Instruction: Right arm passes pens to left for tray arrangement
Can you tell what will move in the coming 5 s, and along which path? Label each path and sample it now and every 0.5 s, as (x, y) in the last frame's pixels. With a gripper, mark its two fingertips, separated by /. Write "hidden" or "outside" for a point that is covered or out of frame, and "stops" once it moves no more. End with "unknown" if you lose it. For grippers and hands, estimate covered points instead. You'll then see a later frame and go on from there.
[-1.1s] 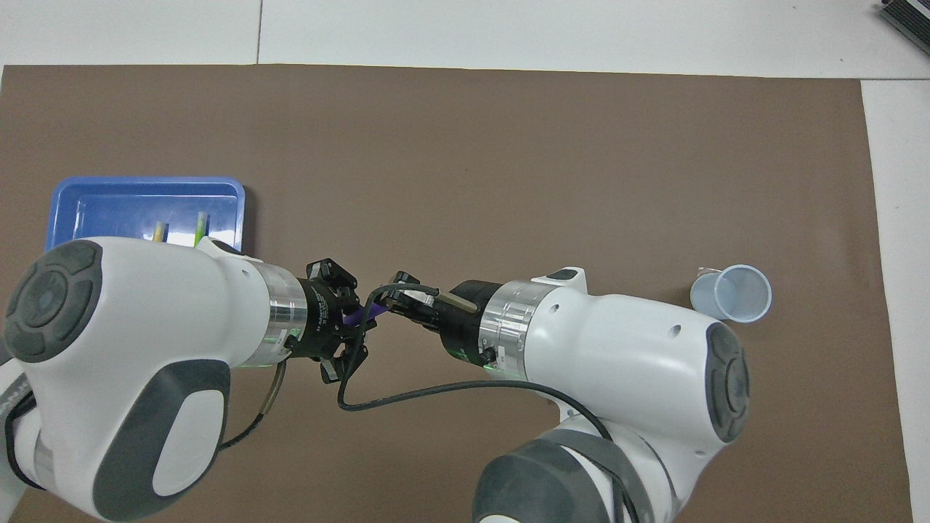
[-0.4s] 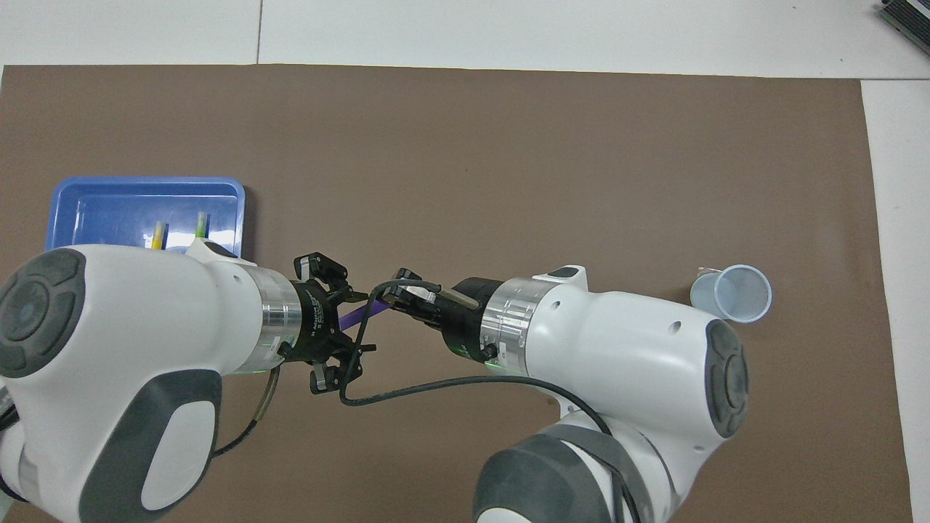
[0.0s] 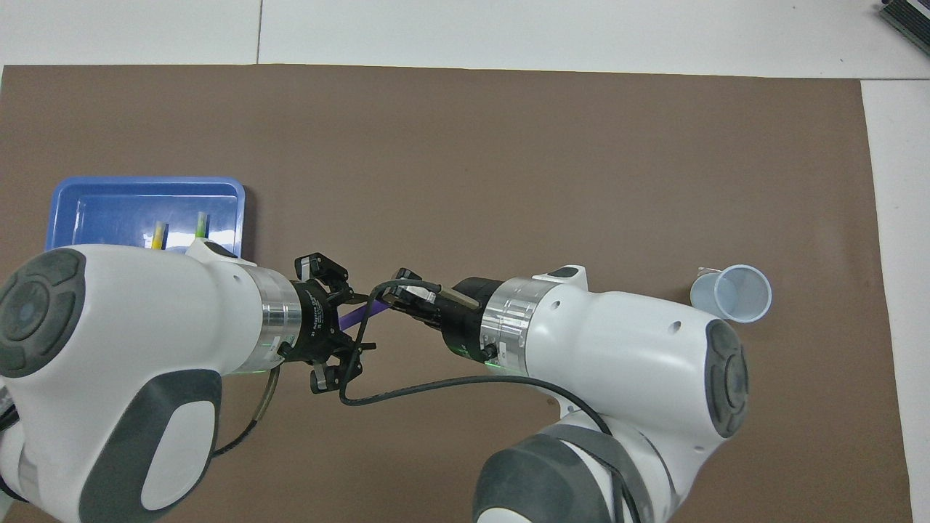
purple pen: (359, 314) (355, 315) (351, 323) (322, 326) (263, 330) (159, 331) (95, 307) (87, 283) (92, 276) (98, 272) (103, 267)
robot's left gripper: (361, 311)/(364, 328) (358, 313)/(360, 326) (353, 321)/(354, 335) (330, 320)/(328, 334) (258, 325)/(249, 335) (175, 326)/(162, 330) (103, 309)/(91, 312) (98, 282)/(88, 282) (107, 274)/(96, 273) (109, 268)/(99, 267) (110, 266)/(96, 264)
robot's right gripper: (391, 301)/(380, 295) (387, 304)/(376, 297) (410, 305)/(373, 281) (458, 301)/(404, 271) (594, 289)/(534, 283) (690, 261)/(626, 268) (750, 239)/(685, 246) (740, 247)/(675, 256) (746, 250)/(681, 259) (822, 248)/(749, 252) (842, 241)/(765, 245)

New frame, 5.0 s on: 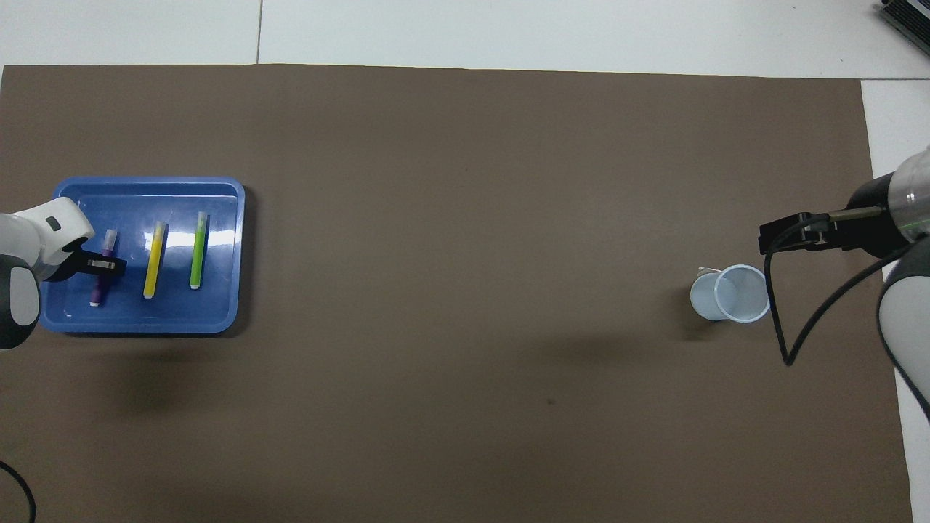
robot's left gripper: (109, 266)/(98, 264) (125, 267)/(72, 260) (111, 259)/(56, 252) (105, 236)/(44, 234) (120, 217)/(51, 223) (113, 219)/(36, 228) (112, 235)/(28, 241) (101, 243)/(14, 250) (108, 244)/(23, 250) stops
robot's right gripper: (844, 242)/(767, 246) (849, 241)/(778, 237) (865, 242)/(794, 236) (863, 244)/(793, 238) (863, 245)/(793, 239) (864, 255)/(793, 249) stops

